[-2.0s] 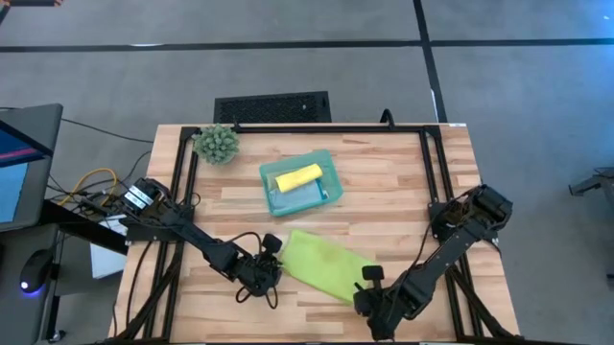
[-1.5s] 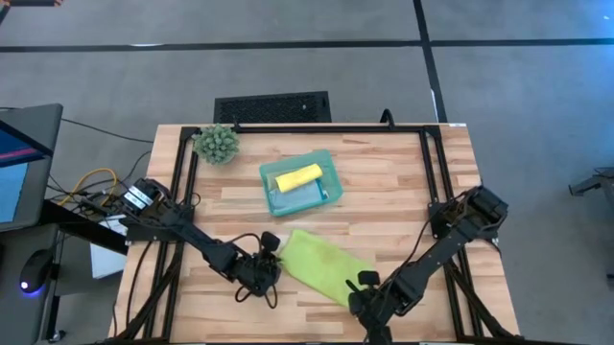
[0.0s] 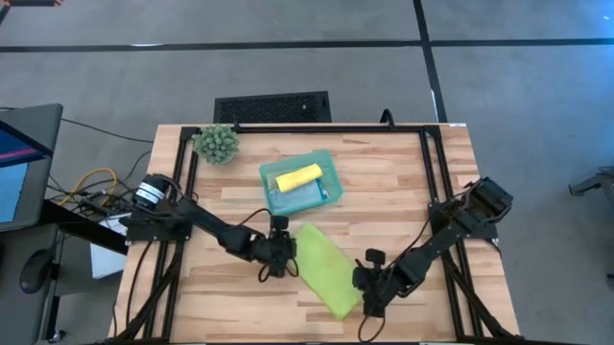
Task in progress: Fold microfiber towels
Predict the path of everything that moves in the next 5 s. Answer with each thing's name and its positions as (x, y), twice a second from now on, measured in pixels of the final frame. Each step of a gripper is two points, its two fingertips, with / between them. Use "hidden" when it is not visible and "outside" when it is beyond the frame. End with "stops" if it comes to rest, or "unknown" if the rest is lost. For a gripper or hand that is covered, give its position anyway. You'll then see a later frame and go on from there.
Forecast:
lime green microfiber towel: (327, 271) (318, 268) (320, 272) (323, 283) (324, 280) (325, 277) (326, 260) stops
robot's left gripper: (293, 240)/(293, 248) (294, 230)/(294, 237) (297, 246)/(296, 253) (299, 241)/(298, 247) (305, 252)/(304, 259) (312, 258)/(311, 266) (307, 253)/(306, 260) (304, 282)/(299, 289) (304, 294)/(299, 300) (305, 294)/(300, 300) (301, 297)/(301, 297)
robot's right gripper: (360, 286)/(360, 285) (341, 297)/(341, 295) (331, 255)/(331, 254) (335, 269)/(335, 268) (331, 227)/(331, 226) (339, 259)/(339, 258) (339, 237)/(339, 236) (338, 256)/(338, 254) (337, 256)/(338, 255) (337, 261)/(337, 260) (338, 263)/(338, 262)

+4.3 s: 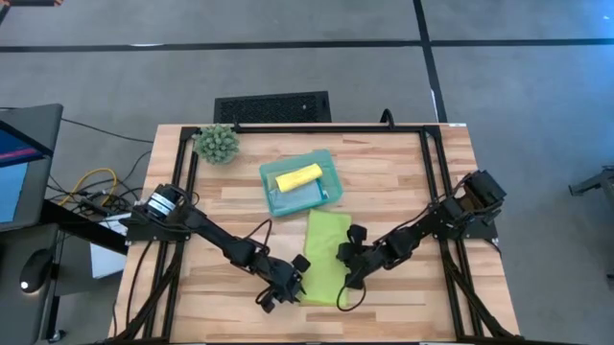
lime green microfiber towel: (326, 258) (325, 260) (324, 261) (322, 264) (320, 265) (319, 266) (316, 268) (322, 257) stops
robot's left gripper: (305, 294)/(300, 300) (304, 294)/(301, 299) (301, 294)/(301, 294) (292, 303)/(292, 303) (289, 304)/(289, 304) (288, 304)/(287, 305) (286, 302)/(280, 309) (296, 297)/(290, 305) (299, 294)/(293, 301) (297, 294)/(296, 294) (298, 298)/(298, 298)
robot's right gripper: (337, 258)/(337, 257) (337, 264)/(337, 263) (340, 261)/(340, 259) (341, 257)/(341, 256) (341, 257)/(341, 256) (340, 256)/(340, 255) (343, 232)/(344, 231) (352, 213)/(352, 212) (346, 233)/(347, 232) (346, 239)/(346, 238) (346, 239)/(346, 238)

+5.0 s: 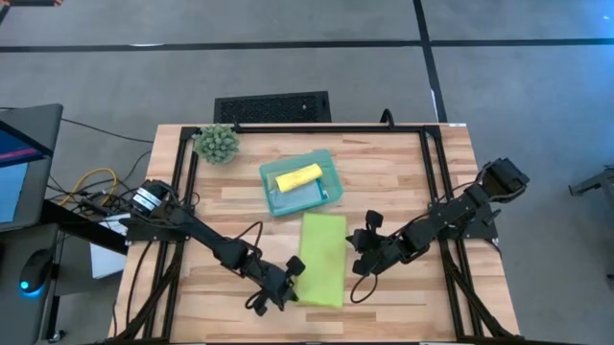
robot's left gripper: (298, 298)/(298, 298) (290, 306)/(290, 306) (293, 305)/(288, 309) (300, 299)/(298, 302) (299, 301)/(299, 301) (308, 298)/(307, 299) (309, 293)/(309, 293) (309, 291)/(309, 292) (310, 290)/(309, 291) (306, 302)/(303, 306) (303, 298)/(296, 307)
robot's right gripper: (346, 239)/(346, 238) (346, 239)/(346, 237) (346, 239)/(347, 237) (346, 239)/(347, 237) (331, 237)/(331, 237) (329, 245)/(329, 244) (324, 262)/(324, 259) (321, 271)/(320, 257) (325, 276)/(324, 262) (332, 285)/(330, 273) (337, 288)/(336, 280)

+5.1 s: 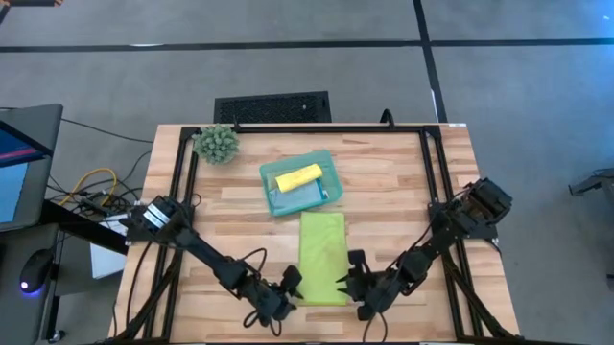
lime green microfiber towel: (322, 259) (322, 259) (322, 259) (322, 260) (321, 262) (321, 261) (320, 260) (320, 260) (318, 262) (313, 271) (312, 283)
robot's left gripper: (303, 297)/(296, 306) (305, 296)/(301, 304) (305, 294)/(302, 301) (309, 298)/(308, 299) (309, 300)/(309, 300) (308, 297)/(308, 298) (305, 293)/(305, 293) (307, 291)/(307, 291) (309, 292)/(309, 292) (310, 323)/(309, 323) (308, 322)/(308, 322)
robot's right gripper: (338, 289)/(336, 281) (338, 291)/(337, 282) (343, 298)/(341, 290) (349, 309)/(343, 295) (345, 309)/(339, 297) (350, 308)/(346, 300) (347, 307)/(341, 296) (344, 303)/(340, 295) (341, 298)/(340, 296) (350, 317)/(350, 317) (345, 311)/(345, 310)

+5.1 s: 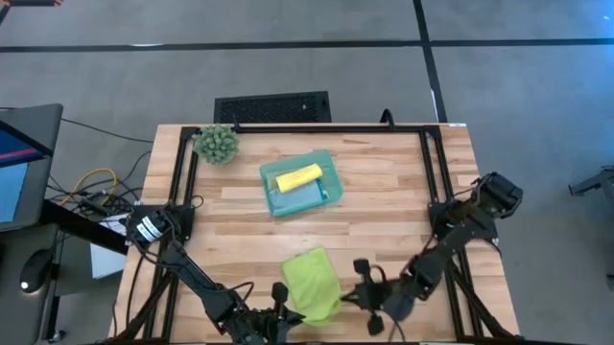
lime green microfiber towel: (312, 285) (310, 277) stops
robot's left gripper: (307, 319)/(307, 320) (299, 290)/(299, 290) (295, 272)/(295, 273) (297, 273)/(297, 273) (290, 266)/(293, 273) (280, 260)/(284, 266) (294, 261)/(298, 267) (293, 248)/(297, 253) (306, 265)/(309, 272) (304, 278)/(305, 285) (297, 270)/(299, 277)
robot's right gripper: (341, 303)/(341, 302) (328, 262)/(328, 262) (326, 249)/(326, 249) (325, 248)/(325, 248) (323, 246)/(323, 245) (322, 247)/(324, 239) (328, 280)/(327, 275) (331, 286)/(331, 285) (317, 258)/(317, 257) (319, 247)/(319, 247) (319, 247)/(319, 246)

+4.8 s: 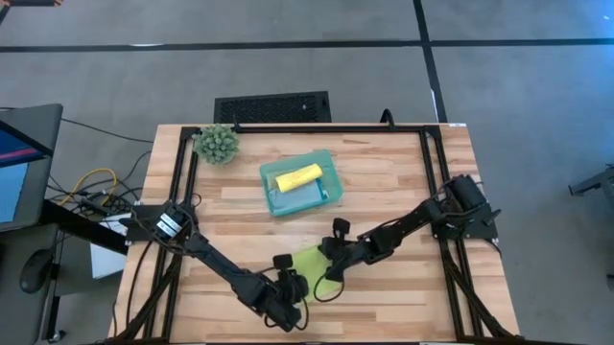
lime green microfiber towel: (313, 273) (311, 273) (309, 272) (312, 267) (314, 262) (318, 263) (321, 264) (320, 262) stops
robot's left gripper: (304, 279)/(305, 286) (283, 260)/(286, 267) (280, 251)/(283, 257) (283, 251)/(286, 257) (290, 243)/(294, 248) (306, 270)/(307, 277) (312, 268)/(314, 275) (304, 247)/(307, 253) (311, 263)/(312, 270) (309, 276)/(309, 283) (308, 266)/(308, 274)
robot's right gripper: (319, 249)/(319, 248) (324, 259)/(324, 258) (335, 285)/(335, 284) (322, 266)/(322, 265) (332, 260)/(332, 259) (329, 240)/(329, 240) (332, 253)/(332, 252) (340, 272)/(339, 271) (328, 245)/(328, 244) (332, 238)/(333, 237) (341, 273)/(340, 268)

